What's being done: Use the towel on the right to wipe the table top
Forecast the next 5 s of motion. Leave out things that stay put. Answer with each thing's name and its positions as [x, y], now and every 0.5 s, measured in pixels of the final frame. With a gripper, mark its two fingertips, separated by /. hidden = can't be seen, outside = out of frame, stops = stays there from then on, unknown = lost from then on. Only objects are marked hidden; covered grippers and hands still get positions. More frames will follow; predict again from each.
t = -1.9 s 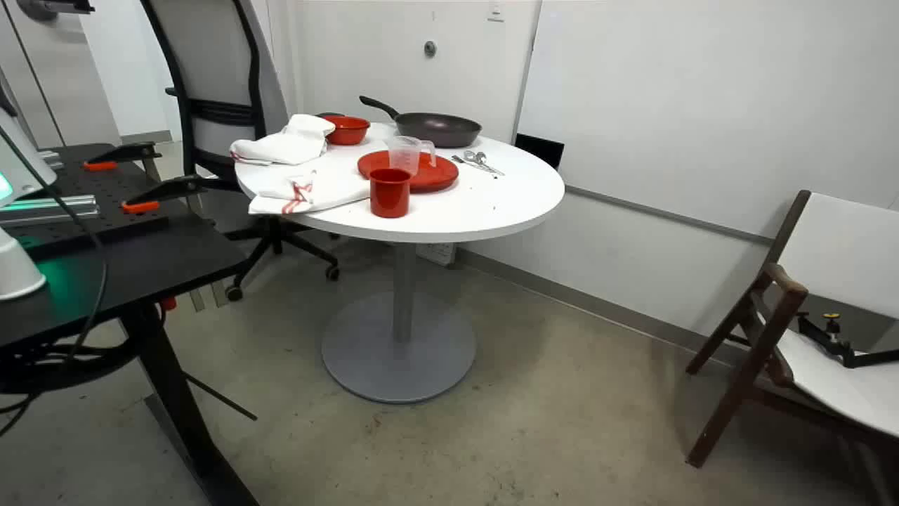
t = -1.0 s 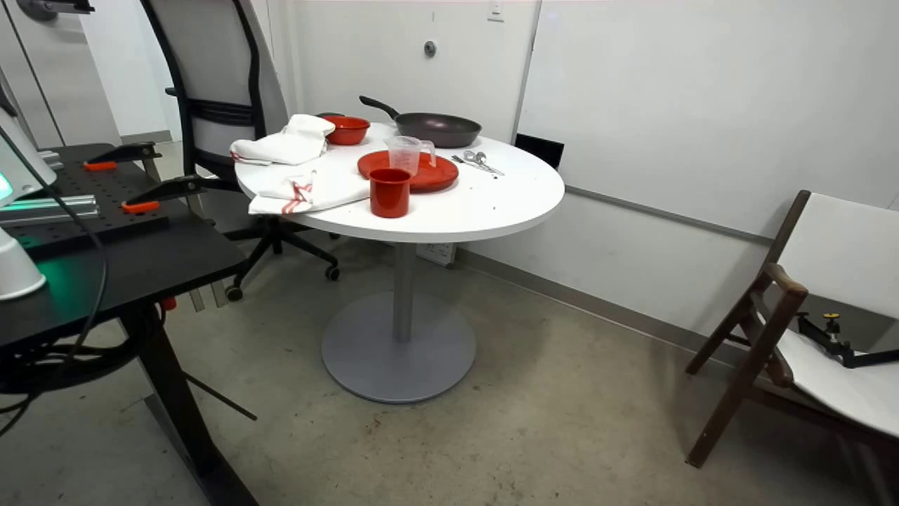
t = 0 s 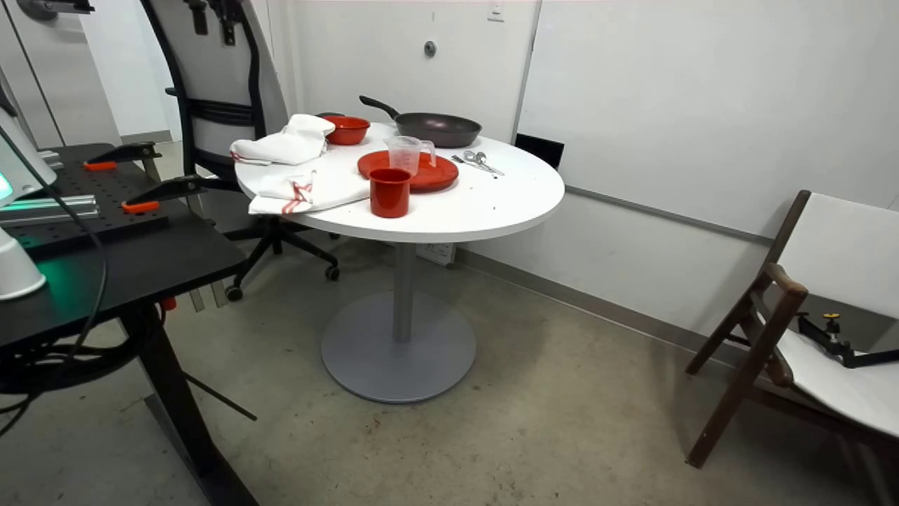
gripper: [227, 49]/[201, 36] [305, 90]/[276, 82] [350, 117]/[314, 109] [346, 136]/[305, 127] [335, 142]/[293, 138] [320, 145]/[276, 143] [321, 149]/[278, 149] [317, 176]/[275, 174] [340, 183]/[302, 182] [348, 192]/[310, 191] [342, 197]/[320, 196]

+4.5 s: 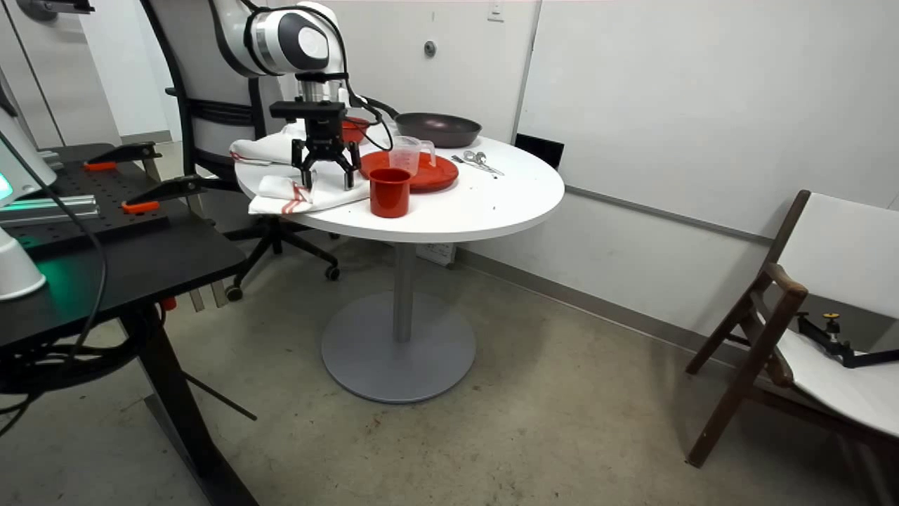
white towel with red stripes: [309, 193] [310, 191] [311, 190] [298, 189] [274, 189] [262, 176] [268, 158] [276, 159] [285, 167] [293, 173] [313, 178]
gripper: [348, 193]/[310, 191] [341, 197]/[321, 196] [335, 196]/[331, 196] [323, 195]/[319, 195] [284, 194]/[280, 193] [270, 179]/[266, 178] [272, 147]/[268, 146] [287, 154]/[282, 154] [301, 169]/[297, 168] [311, 177]/[307, 176] [337, 180]/[333, 180]

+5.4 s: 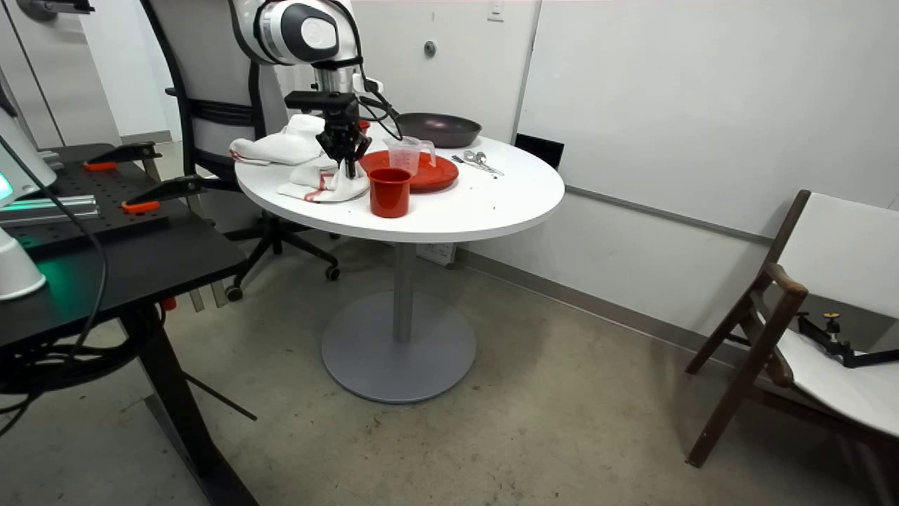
white towel with red stripes: [326, 181] [315, 184] [305, 182] [294, 175] [293, 168] [306, 161] [328, 152] [332, 154] [333, 161] [333, 171] [332, 180]
gripper: [350, 182]/[346, 181] [338, 189]/[334, 188] [323, 189]/[319, 188] [316, 185]/[312, 184] [307, 167]/[303, 166] [320, 161]/[316, 160] [344, 145]/[340, 145] [351, 148]/[348, 147] [347, 164]/[343, 163] [355, 171]/[351, 171] [355, 184]/[351, 183]

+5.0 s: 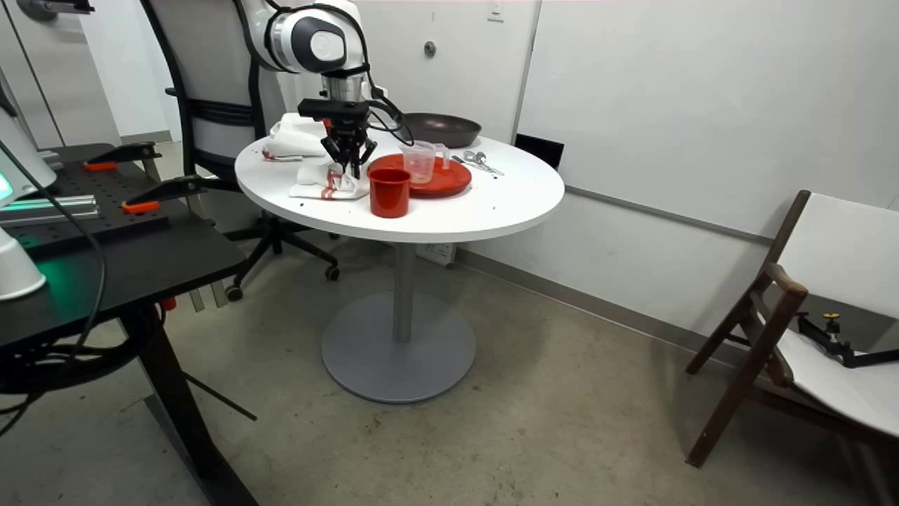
white towel with red stripes: [332, 180] [323, 180] [308, 166] [308, 166] [312, 162] stops
gripper: [355, 184]/[351, 183] [344, 184]/[340, 183] [324, 166]/[320, 166] [324, 165]/[320, 164] [330, 156]/[325, 155] [333, 151]/[329, 150] [332, 151]/[328, 150] [334, 151]/[327, 150] [345, 146]/[319, 142] [362, 106]/[329, 98] [359, 80]/[324, 71]

